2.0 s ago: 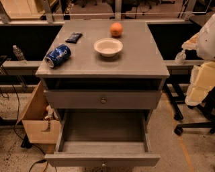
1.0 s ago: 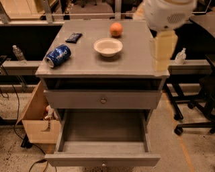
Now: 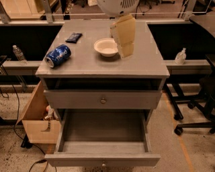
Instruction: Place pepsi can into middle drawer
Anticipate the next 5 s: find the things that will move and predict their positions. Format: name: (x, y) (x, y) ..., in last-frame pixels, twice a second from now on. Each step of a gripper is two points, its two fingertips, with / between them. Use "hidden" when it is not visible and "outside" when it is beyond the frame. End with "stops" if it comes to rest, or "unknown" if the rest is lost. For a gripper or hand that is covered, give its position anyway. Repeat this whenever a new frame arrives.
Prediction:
robot gripper with yellow fingers: (126, 58)/(90, 4) (125, 57)/(91, 7) (119, 61)/(88, 23) (113, 65)/(83, 35) (110, 65)/(81, 36) (97, 61)/(65, 37) (83, 55)/(48, 34) (71, 58)/(39, 36) (67, 62)/(36, 39) (70, 64)/(42, 43) (69, 68)/(49, 49)

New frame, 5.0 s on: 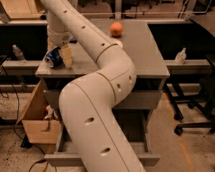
blue Pepsi can: (58, 56) (60, 59) (57, 58) (66, 52) (74, 52) (82, 56) (91, 59) (89, 69) (87, 78) (87, 88) (89, 99)
robot gripper with yellow fingers: (69, 68)/(49, 49) (67, 66)/(54, 53) (64, 64)/(53, 53) (72, 59)/(62, 47) (81, 60)/(70, 47) (90, 64)/(79, 50) (98, 68)/(87, 54) (96, 78)/(85, 62) (95, 87)/(84, 71) (95, 97)/(84, 81) (96, 108)/(85, 93)

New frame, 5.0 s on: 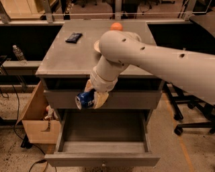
blue Pepsi can: (89, 99) (88, 104) (89, 108) (90, 112) (94, 118) (96, 125) (98, 130) (98, 134) (98, 135) (98, 136) (98, 138)
robot gripper with yellow fingers: (96, 108)/(85, 93) (93, 112)/(84, 98) (94, 116)/(85, 102) (96, 120)/(87, 106) (99, 126)/(91, 112) (101, 132)/(94, 118) (102, 138)/(95, 123) (102, 141)/(96, 127) (101, 142)/(96, 128) (101, 143)/(96, 130) (101, 145)/(96, 132)

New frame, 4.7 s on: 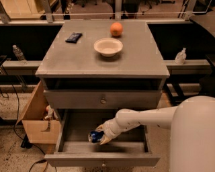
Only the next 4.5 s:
blue Pepsi can: (98, 136) (98, 138) (98, 139) (99, 139) (102, 141) (104, 142) stops
robot gripper with yellow fingers: (101, 144)/(95, 131) (101, 146)/(96, 133) (101, 147)/(96, 134) (101, 147)/(96, 134) (103, 150)/(96, 128) (105, 151)/(95, 123) (105, 150)/(94, 120) (108, 148)/(94, 117) (112, 148)/(98, 116) (116, 148)/(102, 115)

